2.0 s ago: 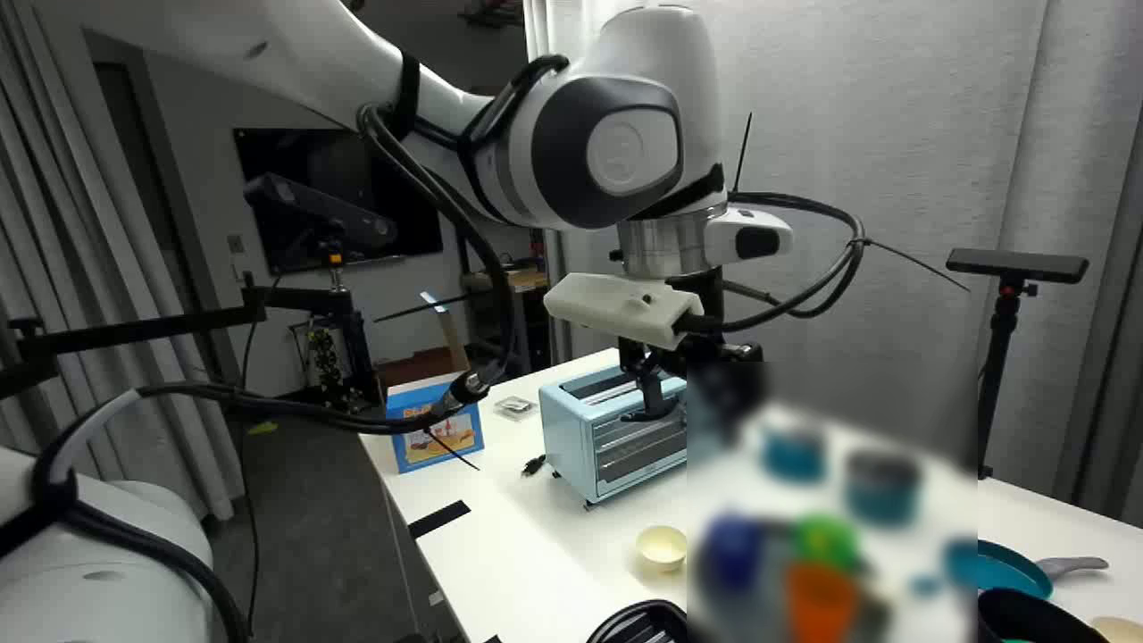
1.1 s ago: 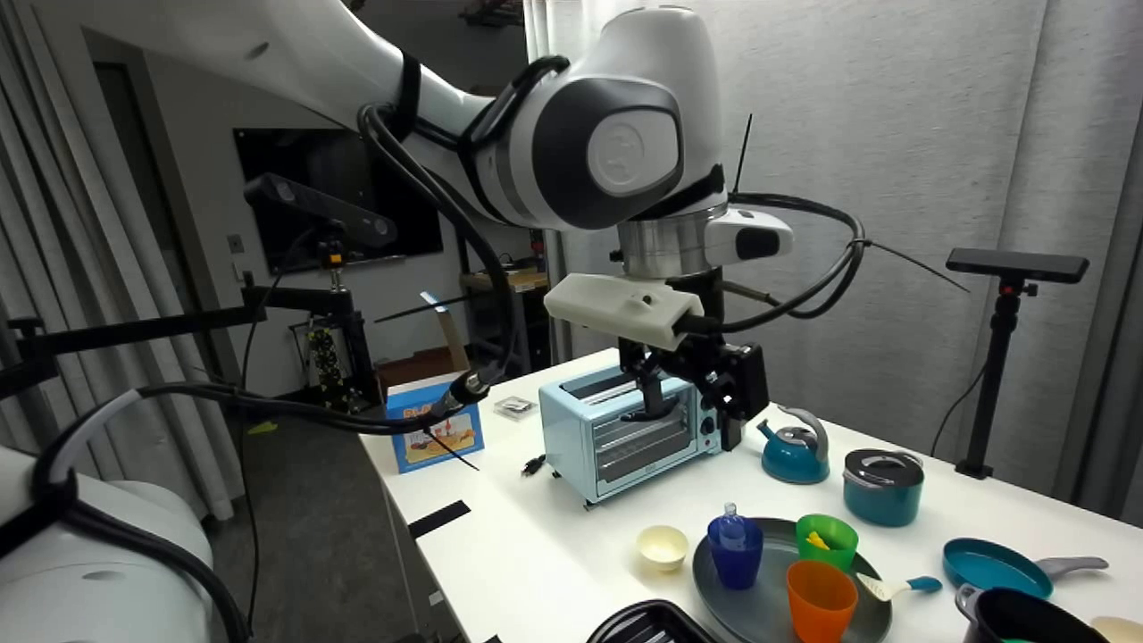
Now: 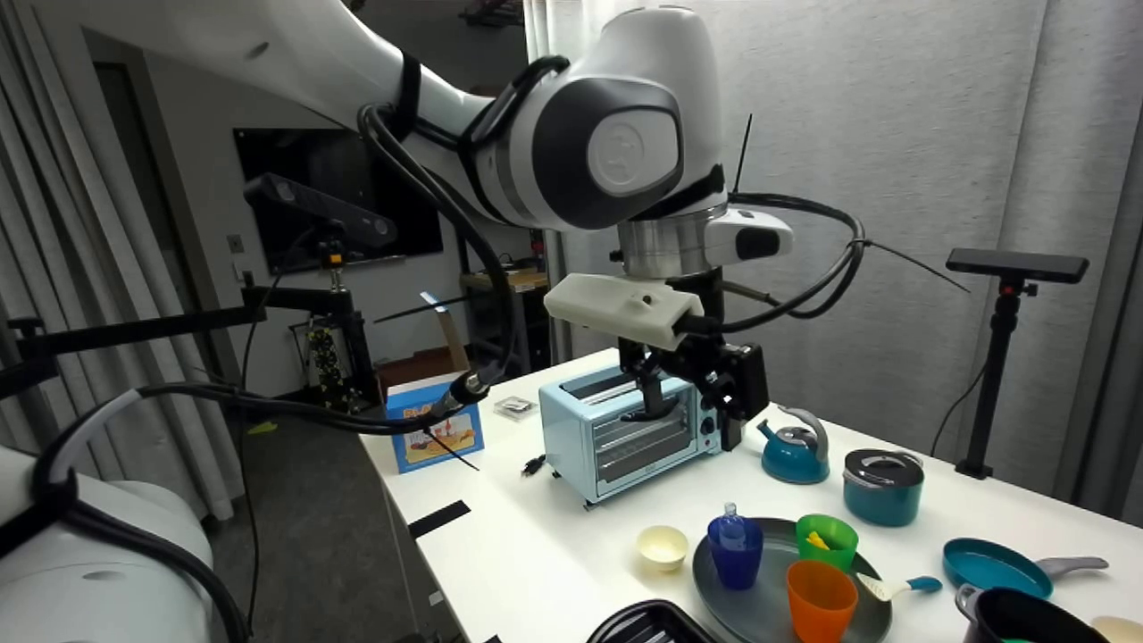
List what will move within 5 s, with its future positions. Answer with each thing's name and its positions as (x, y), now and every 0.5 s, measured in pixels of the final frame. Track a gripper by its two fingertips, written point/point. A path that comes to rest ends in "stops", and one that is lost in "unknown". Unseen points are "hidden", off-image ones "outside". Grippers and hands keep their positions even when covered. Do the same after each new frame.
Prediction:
gripper: (732, 443)/(660, 413) (735, 455)/(663, 424) (760, 479)/(680, 448) (797, 515)/(709, 478) (837, 585)/(737, 536) (875, 625)/(766, 576) (922, 637)/(805, 602) (921, 634)/(806, 600) (924, 641)/(807, 610) outside outside

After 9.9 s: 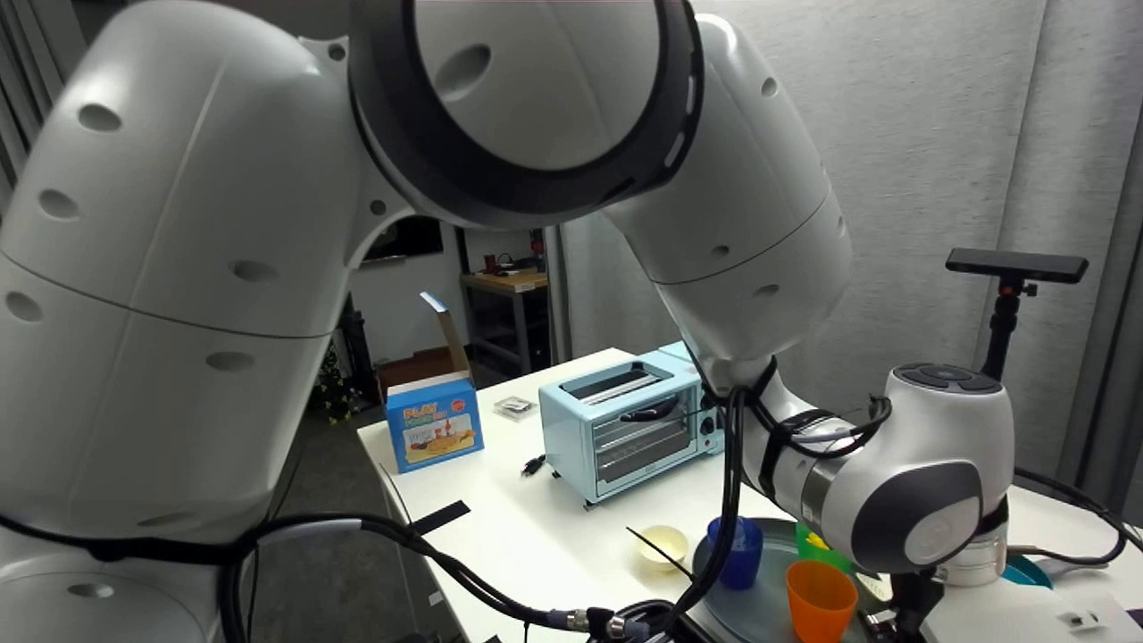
clear plastic item: hidden (977, 636) (986, 632) (1007, 631) (1032, 628) (1058, 624) (1070, 625) (1043, 634) hidden hidden hidden
gripper: outside outside (1008, 640)/outside (1027, 627)/(974, 634) (1101, 611)/(1043, 622) (1132, 604)/(1073, 615) (1103, 631)/(1044, 636) (1093, 641)/outside (1089, 630)/(987, 635) (1098, 613)/(995, 620) (1092, 623)/(984, 624)

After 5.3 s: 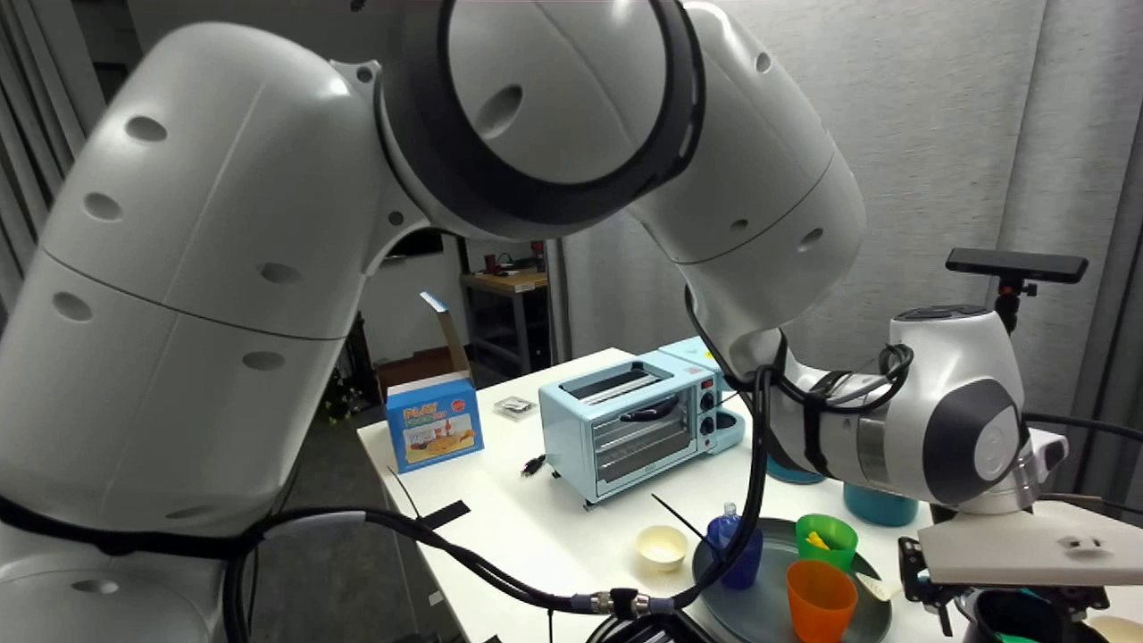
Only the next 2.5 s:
gripper: (1063, 636)/(954, 631) (983, 601)/(884, 592) (897, 559)/(811, 549) (835, 534)/(758, 528) (824, 530)/(748, 524) (824, 530)/(748, 525)

